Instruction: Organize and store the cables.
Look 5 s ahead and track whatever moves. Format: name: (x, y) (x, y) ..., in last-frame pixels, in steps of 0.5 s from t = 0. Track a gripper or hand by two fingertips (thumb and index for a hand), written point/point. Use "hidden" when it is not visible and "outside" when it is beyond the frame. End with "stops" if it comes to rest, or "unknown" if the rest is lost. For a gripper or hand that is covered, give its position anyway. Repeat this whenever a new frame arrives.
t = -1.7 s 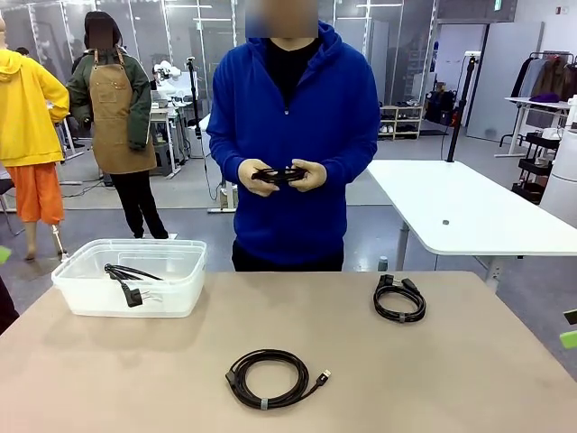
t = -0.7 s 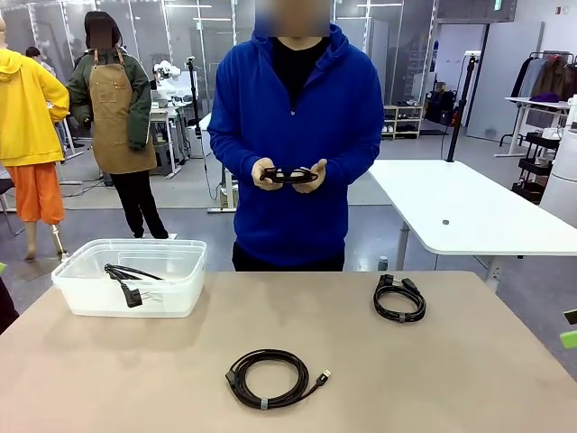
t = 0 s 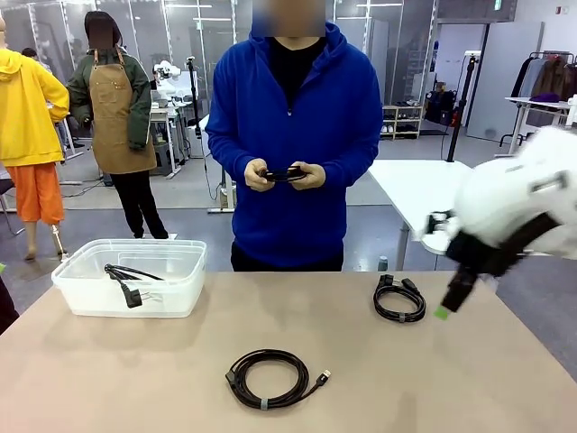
coiled black power cord: (399, 300) (399, 300) (399, 300) (399, 300) (399, 300) (399, 300) (400, 298) (402, 283) (403, 273) (393, 269) (353, 250)
coiled black USB extension cable: (283, 175) (287, 174) (286, 177) (283, 182) (280, 184) (280, 187) (284, 191) (292, 188) (315, 190) (339, 196) (346, 197)
hand on the left: (265, 169)/(270, 183) (267, 169)/(274, 179) (266, 173)/(274, 183) (265, 178)/(273, 187) (264, 180)/(273, 190) (266, 184)/(272, 193) (271, 186)/(276, 195) (283, 183)/(289, 192) (311, 190)/(317, 198) (340, 202)/(345, 209) (343, 204)/(347, 209)
hand on the right: (292, 165)/(291, 182) (301, 166)/(290, 181) (299, 171)/(290, 185) (293, 176)/(290, 189) (289, 179)/(288, 190) (290, 183)/(288, 193) (295, 187)/(289, 196) (304, 184)/(296, 193) (347, 186)/(342, 195) (403, 196)/(404, 205) (435, 216)/(441, 219)
robot's right gripper: (450, 292)/(437, 317) (431, 299)/(421, 324) (425, 293)/(418, 320) (398, 288)/(400, 316) (399, 297)/(402, 322) (401, 319)/(401, 326) (401, 320)/(401, 320) (403, 303)/(403, 308) (401, 271)/(401, 275) (403, 274)/(403, 278) (368, 251)/(369, 255)

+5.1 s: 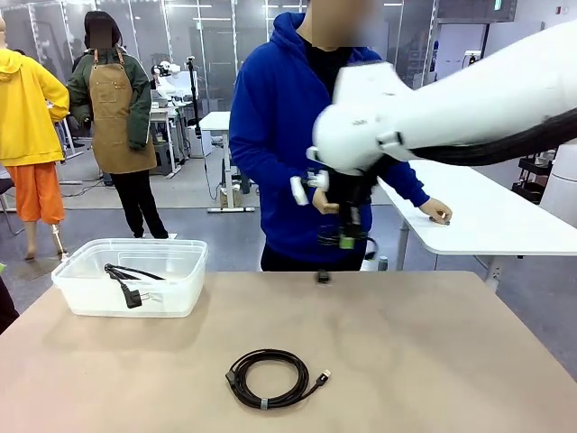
coiled black power cord: (344, 246) (282, 259) (275, 272) (268, 285) (263, 298) (262, 309) stops
coiled black USB extension cable: (347, 198) (328, 182) hidden hidden hidden hidden hidden hidden (286, 184) stops
hand on the left: (343, 204)/(348, 209) (330, 189)/(325, 193) (315, 182)/(313, 189) (300, 174)/(302, 184) (290, 172)/(294, 183) (288, 179)/(291, 189) (286, 177)/(289, 188) (283, 172)/(284, 189) (281, 175)/(281, 194) (282, 182)/(286, 193) (282, 188)/(290, 193)
hand on the right: (442, 220)/(449, 222) (366, 210)/(374, 215) (343, 197)/(346, 204) (320, 184)/(319, 192) (305, 177)/(301, 187) (303, 181)/(300, 190) (302, 181)/(300, 190) (299, 180)/(300, 190) stops
robot's left gripper: outside outside outside outside outside outside outside outside (45, 244)/(25, 225) (155, 244)/(135, 223) (200, 279)/(177, 255)
robot's right gripper: (349, 243)/(350, 248) (284, 253)/(285, 257) (264, 257)/(265, 261) (261, 292)/(261, 296) (263, 296)/(262, 314) (266, 286)/(265, 307) (274, 275)/(272, 296) (304, 227)/(303, 249) (379, 206)/(376, 230) (482, 243)/(478, 268) (543, 293)/(543, 320)

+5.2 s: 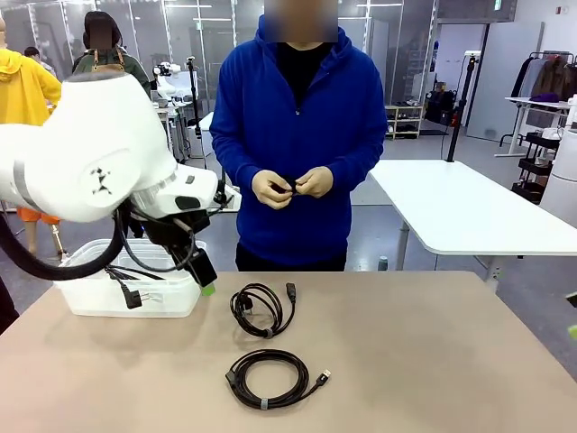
coiled black power cord: (262, 309) (262, 309) (262, 309) (262, 309) (262, 309) (262, 309) (262, 309) (263, 309) (263, 309) (263, 309) (267, 293)
hand on the left: (290, 188)/(291, 194) (287, 198)/(286, 203) (287, 202)/(283, 206) (290, 195)/(287, 202) (290, 193)/(288, 201) (289, 192)/(287, 200) (289, 191)/(287, 199) (288, 189)/(287, 197) (285, 186)/(287, 194) stops
robot's left gripper: (207, 288)/(184, 263) (210, 294)/(188, 269) (211, 293)/(189, 267) (255, 294)/(242, 265) (279, 323)/(271, 292) (276, 327)/(267, 297) (272, 330)/(262, 301) (272, 341)/(262, 316) (269, 342)/(262, 324) (266, 336)/(263, 330) (273, 318)/(271, 313)
robot's right gripper: (565, 303)/(567, 332) (575, 310)/outside stops

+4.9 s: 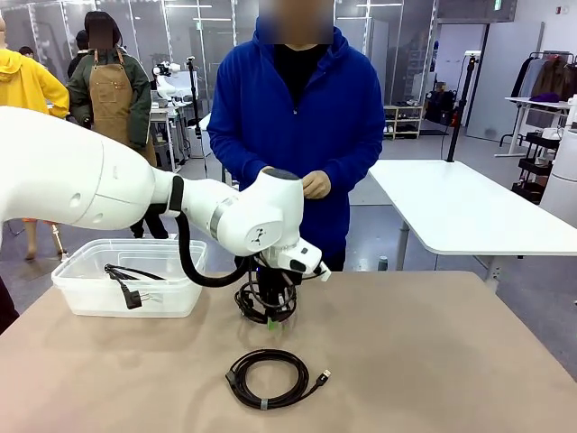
coiled black power cord: (265, 301) (273, 261) (279, 260) (249, 222) (214, 187) (147, 199) (118, 221) (125, 254) (132, 268) (132, 268) (136, 272)
hand on the left: (282, 183)/(287, 192) (286, 187)/(288, 194) (287, 189)/(288, 195) (288, 190)/(289, 196) (288, 191)/(289, 197) (288, 189)/(289, 195) (287, 188)/(289, 193) (286, 190)/(288, 195) (286, 193)/(288, 198) stops
hand on the right: (294, 185)/(297, 192) (293, 187)/(295, 194) (292, 188)/(294, 194) (292, 189)/(293, 195) (291, 189)/(293, 196) (291, 188)/(292, 193) (290, 187)/(291, 192) (288, 188)/(290, 192) (290, 191)/(290, 196) (292, 194)/(290, 199) (293, 197)/(290, 203)
robot's left gripper: (272, 326)/(269, 321) (280, 268)/(278, 263) (284, 265)/(283, 259) (280, 254)/(279, 249) (202, 195)/(205, 190) (115, 208)/(119, 202) (100, 225)/(103, 219) (116, 267)/(118, 262) (116, 282)/(118, 278) (118, 278)/(120, 270) (116, 268)/(119, 249)

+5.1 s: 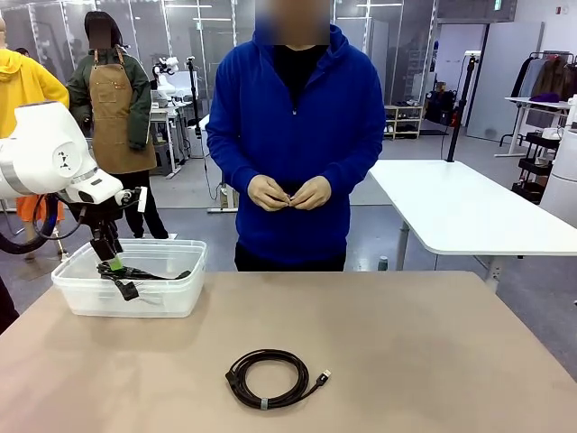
coiled black USB extension cable: (288, 193) (287, 193) (280, 195) (274, 197) (268, 199) (275, 201) (293, 207) (345, 248) (413, 318) (427, 352) (425, 361)
hand on the left: (288, 197)/(289, 202) (285, 195)/(288, 199) (278, 195)/(280, 201) (272, 196)/(272, 204) (265, 197)/(264, 206) (236, 236)/(235, 244) (200, 261)/(196, 270) (238, 266)/(232, 272) (255, 263)/(251, 268) (260, 263)/(256, 269) (256, 268)/(251, 274)
hand on the right: (293, 198)/(290, 204) (291, 196)/(288, 202) (288, 195)/(284, 203) (284, 195)/(280, 203) (280, 195)/(277, 204) (286, 196)/(285, 204) (319, 203)/(305, 207) (376, 251)/(359, 251) (447, 305)/(432, 311) (452, 326)/(445, 343) (410, 300)/(410, 316)
robot's left gripper: (116, 267)/(118, 251) (114, 267)/(117, 245) (114, 266)/(118, 245) (114, 266)/(118, 245) (114, 266)/(118, 245) (85, 270)/(104, 247) (5, 276)/(44, 249) (15, 309)/(46, 270) (22, 331)/(52, 286) (60, 354)/(96, 304) (172, 397)/(189, 344)

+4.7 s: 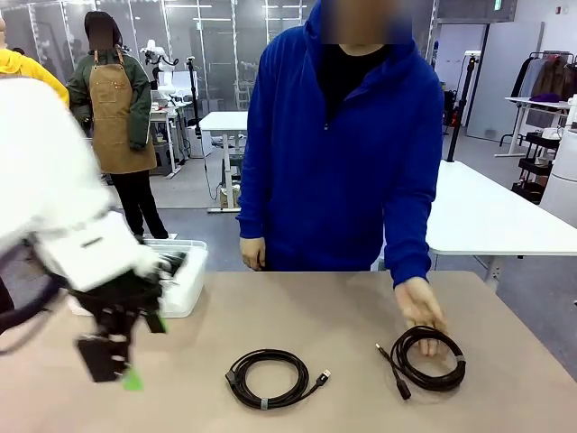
coiled black USB cable: (271, 379) (271, 379) (271, 379) (271, 379) (271, 379) (271, 379) (271, 379) (269, 378) (266, 370) (257, 334) (253, 334)
hand on the left: (262, 264)/(258, 271) (252, 270)/(247, 277) (245, 273)/(240, 281) outside (264, 263)/(258, 269) (265, 251)/(260, 260) (247, 247)/(243, 257) outside outside outside (260, 250)/(255, 261)
hand on the right: (447, 330)/(444, 352) (386, 280)/(387, 291) (347, 242)/(351, 248) (358, 238)/(359, 244) (374, 253)/(375, 260) (367, 263)/(371, 269) (350, 268)/(356, 273) (338, 267)/(344, 274) (332, 267)/(337, 274) (352, 268)/(357, 274) (353, 268)/(359, 274)
robot's left gripper: (123, 384)/(153, 330) (185, 399)/(198, 346) (236, 404)/(239, 354) (249, 410)/(252, 362) (254, 417)/(258, 370) (264, 422)/(265, 377) (270, 406)/(270, 394) (273, 405)/(273, 396) (267, 405)/(267, 399) (252, 362)/(253, 357) (254, 368)/(255, 363)

